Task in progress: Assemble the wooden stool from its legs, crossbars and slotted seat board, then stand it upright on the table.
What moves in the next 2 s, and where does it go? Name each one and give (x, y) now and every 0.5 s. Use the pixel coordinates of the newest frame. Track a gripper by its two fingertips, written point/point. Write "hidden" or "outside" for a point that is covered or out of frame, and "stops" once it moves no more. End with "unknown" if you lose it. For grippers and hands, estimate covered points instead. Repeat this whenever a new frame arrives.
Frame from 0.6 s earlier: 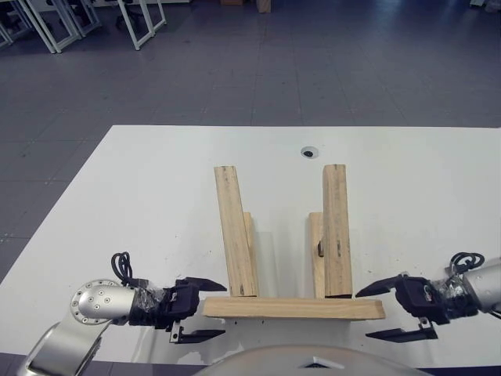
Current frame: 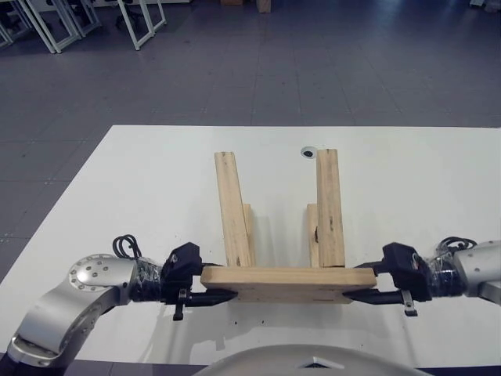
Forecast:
wooden stool: (285, 248) (295, 210) (299, 182) (296, 174) (297, 174)
left gripper: (230, 271)/(238, 294) (232, 216)/(238, 216) (233, 172)/(238, 150) (215, 141)/(221, 116) (187, 119)/(195, 106)
right gripper: (349, 271)/(342, 294) (359, 212)/(355, 212) (363, 170)/(357, 147) (369, 156)/(362, 128) (381, 150)/(380, 137)

